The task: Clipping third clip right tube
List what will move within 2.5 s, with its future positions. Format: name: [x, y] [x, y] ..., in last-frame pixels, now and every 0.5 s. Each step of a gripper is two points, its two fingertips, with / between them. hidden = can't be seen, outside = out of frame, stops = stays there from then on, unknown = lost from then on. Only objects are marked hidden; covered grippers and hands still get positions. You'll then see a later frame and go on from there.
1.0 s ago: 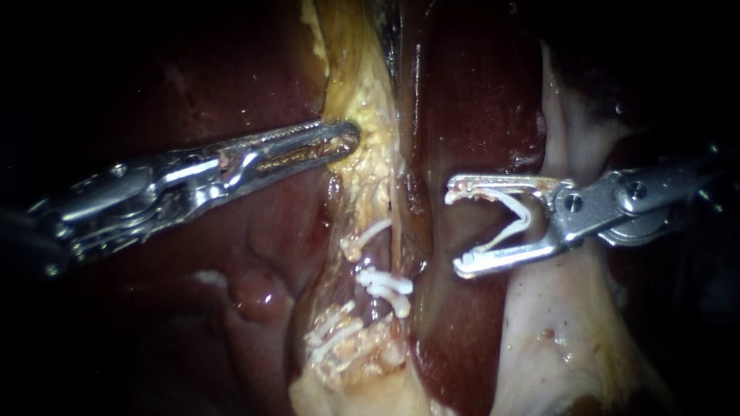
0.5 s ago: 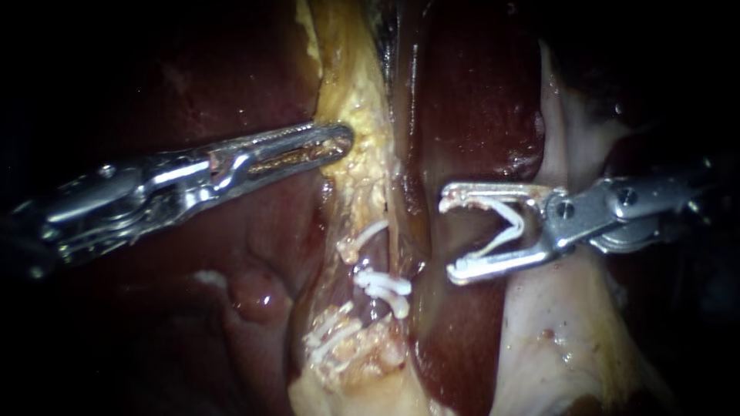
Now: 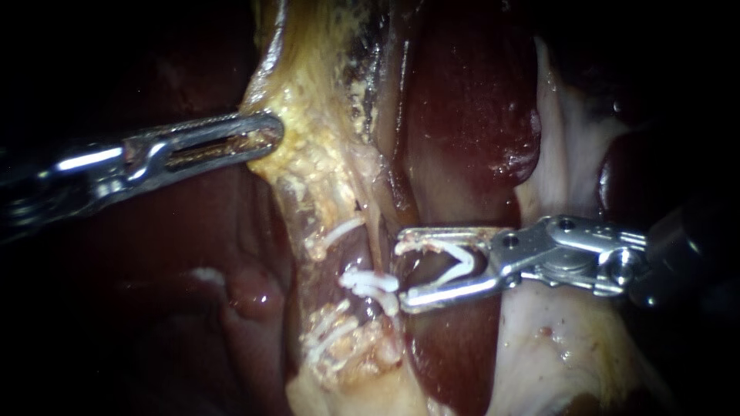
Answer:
white surgical clip: [439, 266] [410, 262] [395, 253] [373, 259] [362, 261] [354, 250]
yellowish gallbladder: [327, 106] [311, 109] [305, 109] stops
left gripper: [281, 126]/[279, 138] [256, 140]/[254, 151] [247, 142]/[246, 154] stops
right gripper: [398, 240]/[402, 303] [375, 243]/[380, 296] [357, 230]/[360, 280] [335, 240]/[340, 285] [321, 248]/[331, 288] [311, 237]/[322, 276]

